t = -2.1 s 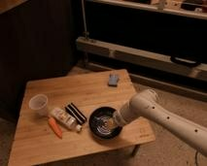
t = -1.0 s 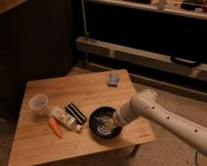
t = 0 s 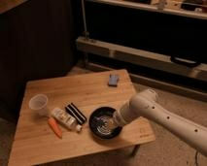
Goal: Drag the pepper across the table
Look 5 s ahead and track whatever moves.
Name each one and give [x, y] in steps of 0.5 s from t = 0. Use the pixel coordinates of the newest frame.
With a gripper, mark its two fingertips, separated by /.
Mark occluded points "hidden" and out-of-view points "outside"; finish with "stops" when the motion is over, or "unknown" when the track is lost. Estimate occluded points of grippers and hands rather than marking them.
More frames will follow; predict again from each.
robot's right gripper: [108, 126]/[107, 127] [90, 119]/[88, 121] [78, 115]/[67, 130] [79, 116]/[64, 137] [76, 115]/[59, 135] [77, 112]/[61, 129] [73, 119]/[56, 138] [67, 121]/[50, 140] [63, 121]/[47, 141] [62, 120]/[45, 139] [59, 124]/[43, 143]

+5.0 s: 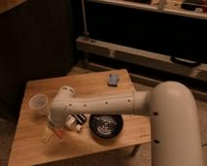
small plastic bottle: [67, 119] [68, 118] [69, 118] stops
robot's right gripper: [59, 124]/[43, 143] [59, 125]/[42, 145] [60, 121]/[45, 140] [61, 121]/[46, 139] [59, 124]/[48, 138] [58, 126]/[48, 139] [57, 126]/[47, 139] [55, 125]/[45, 138] [54, 123]/[45, 136] [53, 123]/[46, 132] [53, 123]/[47, 131]

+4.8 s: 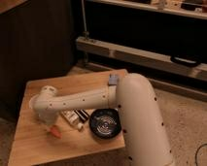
orange pepper: [53, 130] [53, 129] [52, 130] [49, 134] [47, 138] [48, 135] [49, 133] [52, 129] [55, 125] [58, 123] [64, 119]
small plastic bottle: [71, 117] [71, 117] [71, 117] [71, 117] [71, 117] [71, 117] [71, 117] [71, 117] [71, 117] [72, 117] [75, 114]
robot's right gripper: [53, 123]/[47, 131] [53, 123]/[47, 131] [50, 126]/[44, 135] [48, 130]/[42, 139] [46, 133]/[40, 142] [40, 137]/[35, 147] [49, 126]/[44, 135] [51, 123]/[46, 131] [56, 119]/[51, 127] [57, 118]/[52, 126] [66, 112]/[61, 119]

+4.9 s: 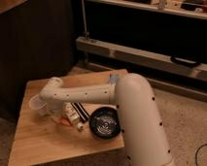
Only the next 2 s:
orange pepper: [62, 120] [71, 114] [78, 109] [86, 104] [93, 102]
small plastic bottle: [73, 116] [82, 109] [87, 104] [95, 99] [102, 97]
black and white striped packet: [81, 111] [89, 105] [95, 101] [103, 99] [110, 96]
robot's right gripper: [64, 114]/[59, 121] [72, 108]/[67, 115] [79, 103]/[74, 109] [89, 99]/[83, 105] [96, 99]/[90, 103]

